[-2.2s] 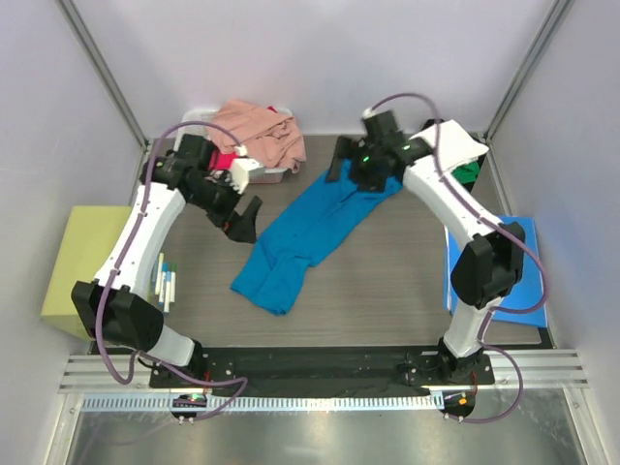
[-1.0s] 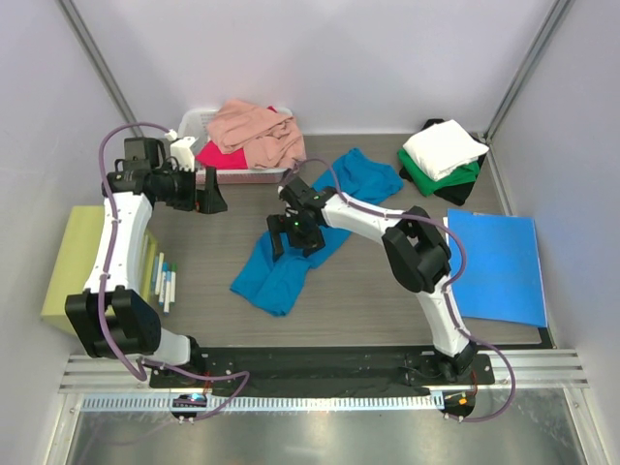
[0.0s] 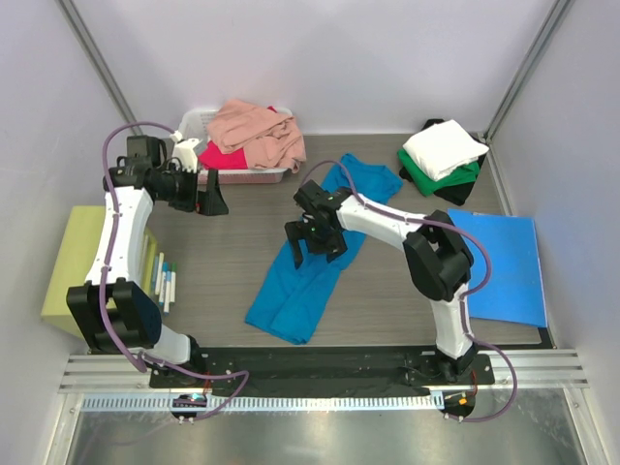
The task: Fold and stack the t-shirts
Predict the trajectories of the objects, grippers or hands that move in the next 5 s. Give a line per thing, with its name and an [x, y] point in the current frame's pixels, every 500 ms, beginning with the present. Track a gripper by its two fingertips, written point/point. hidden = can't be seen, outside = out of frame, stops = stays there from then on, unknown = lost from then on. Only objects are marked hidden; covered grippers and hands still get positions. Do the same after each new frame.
blue t-shirt: [323, 247] [323, 247] [323, 247] [323, 247] [323, 247] [323, 247] [323, 248] [322, 252] [323, 253] [327, 246] [332, 235]
robot's left gripper: [202, 205]/[228, 210] [200, 205]/[227, 211] [197, 207]/[225, 213] [189, 213]/[218, 216] [186, 214]/[215, 216] [184, 212]/[214, 215] stops
robot's right gripper: [297, 267]/[327, 261] [286, 317]/[312, 292] [285, 326]/[305, 297] [267, 335]/[285, 307] [266, 342]/[283, 317] [270, 339]/[280, 324] [275, 329]/[277, 327] [275, 327]/[275, 327] [272, 334]/[272, 334] [292, 271]/[292, 271] [312, 246]/[313, 246]

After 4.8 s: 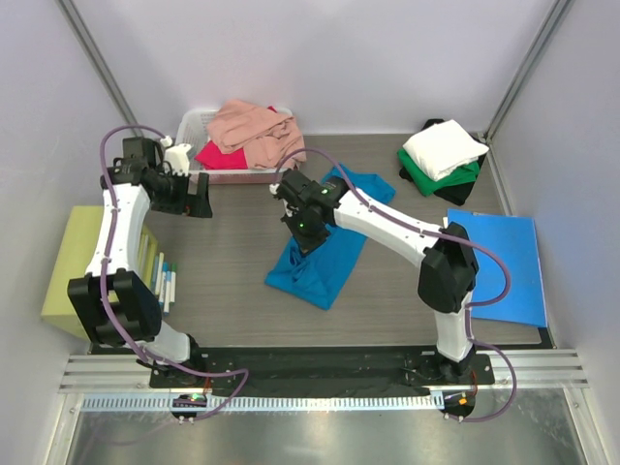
robot's left gripper: [181, 210]/[211, 214] [183, 212]/[212, 216] [184, 213]/[213, 218] [189, 216]/[217, 220] [245, 235]/[268, 247] [280, 245]/[300, 259] [276, 261]/[296, 277] [273, 265]/[292, 282] [274, 267]/[293, 282] [220, 216]/[241, 219] [251, 252]/[270, 262]
robot's right gripper: [305, 253]/[305, 253] [323, 237]/[324, 237] [334, 237]/[344, 234] [328, 196]/[359, 192] [325, 245]/[353, 247] [322, 240]/[345, 249] [320, 233]/[339, 247] [331, 239]/[350, 248] [327, 302]/[349, 304] [298, 284]/[327, 269] [328, 302]/[355, 294]

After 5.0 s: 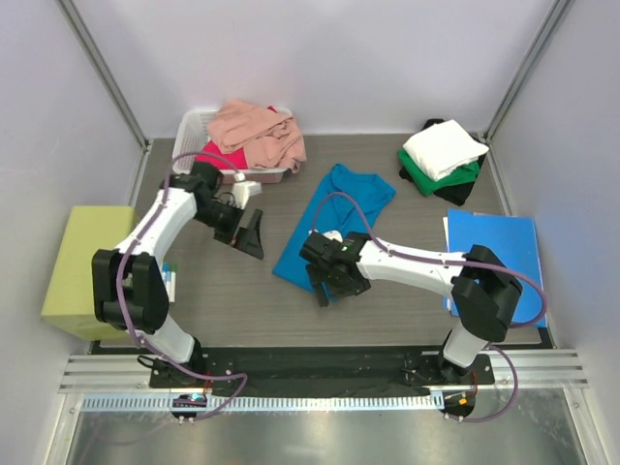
blue t-shirt: [332, 231] [332, 231] [332, 231] [332, 231] [332, 231] [329, 234] [322, 241] [320, 247] [325, 233] [326, 230] [324, 226]
robot's left gripper: [244, 248]/[263, 256] [267, 264]/[285, 274] [273, 264]/[288, 273] [275, 266]/[284, 272] [277, 267]/[283, 271] [279, 272]/[279, 272] [276, 278]/[276, 278] [275, 289]/[275, 289] [290, 235]/[290, 235] [300, 227]/[300, 227] [308, 202]/[308, 202]
robot's right gripper: [327, 302]/[355, 293] [323, 299]/[344, 296] [323, 298]/[338, 297] [327, 302]/[338, 301] [328, 301]/[337, 301] [332, 302]/[332, 302] [339, 306]/[339, 306] [342, 314]/[343, 314] [344, 289]/[344, 289] [358, 254]/[358, 254] [361, 235]/[361, 235]

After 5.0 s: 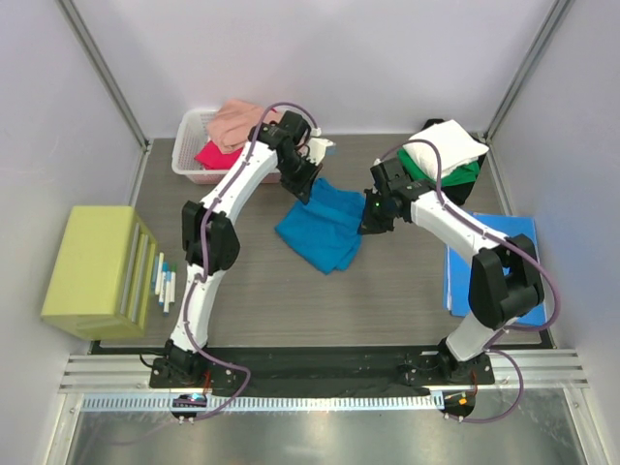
blue t-shirt: [324, 226] [323, 220] [324, 208] stops
robot's left gripper: [308, 202]/[308, 202] [310, 195]/[310, 195] [295, 176]/[320, 188] [269, 170]/[296, 178] [247, 182]/[273, 190] [242, 195]/[268, 204] [243, 196]/[268, 205] [241, 195]/[266, 205] [240, 196]/[265, 206] stops
robot's right gripper: [361, 232]/[361, 232] [362, 229]/[362, 229] [360, 209]/[364, 211] [356, 182]/[381, 194] [309, 167]/[316, 188] [312, 160]/[317, 182] [321, 184]/[338, 200] [323, 183]/[339, 200] [300, 161]/[311, 179] [302, 167]/[314, 186] [374, 164]/[389, 185]

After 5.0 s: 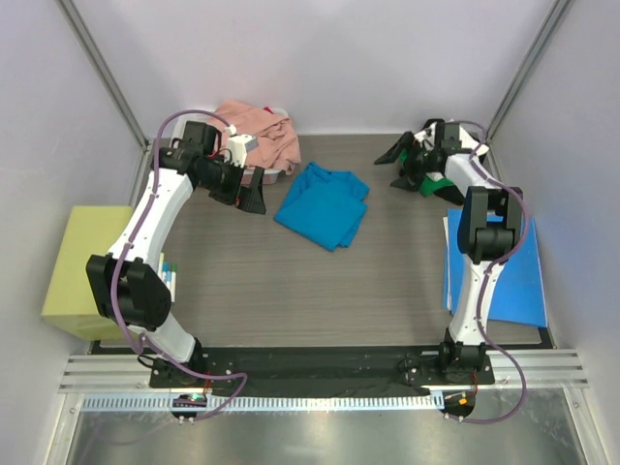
blue t-shirt: [323, 205] [320, 205] [312, 205] [305, 205] [309, 196] [356, 145] [330, 168] [285, 292] [289, 302] [294, 309] [298, 312]
robot's left gripper: [240, 201]/[265, 210] [241, 200]/[266, 209] [241, 195]/[266, 204] [240, 196]/[265, 206] [240, 197]/[265, 207] [240, 197]/[265, 207] [241, 195]/[266, 204] [240, 195]/[265, 205] [239, 194]/[265, 204] [239, 194]/[264, 204] [230, 188]/[257, 200]
robot's right gripper: [374, 164]/[389, 185] [350, 194]/[367, 212] [327, 200]/[343, 217] [330, 216]/[331, 217] [339, 177]/[340, 178] [398, 121]/[399, 122] [315, 195]/[315, 195] [327, 266]/[328, 266] [335, 297]/[336, 297] [341, 311]/[375, 312] [284, 285]/[312, 288]

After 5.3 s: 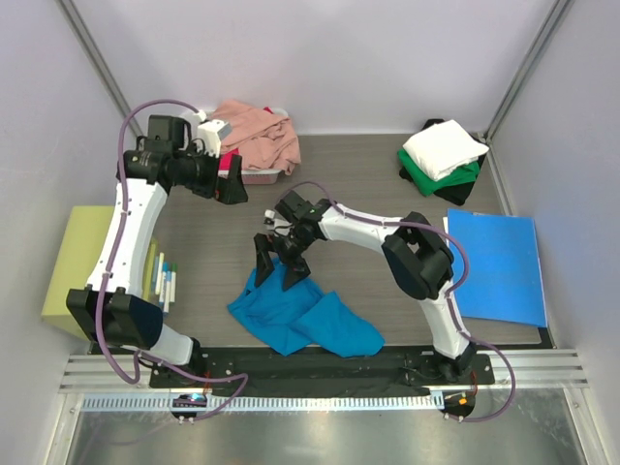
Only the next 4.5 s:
blue t-shirt: [300, 314] [304, 302] [314, 270] [324, 231] [325, 225] [325, 225] [324, 225] [323, 225] [320, 233] [315, 261]
robot's right gripper: [257, 285]/[283, 288] [253, 283]/[277, 287] [296, 221]/[318, 235] [313, 182]/[333, 197] [318, 187]/[344, 196] [330, 219]/[357, 228] [330, 219]/[356, 228] [338, 223]/[339, 223] [303, 248]/[303, 248] [270, 310]/[289, 304]

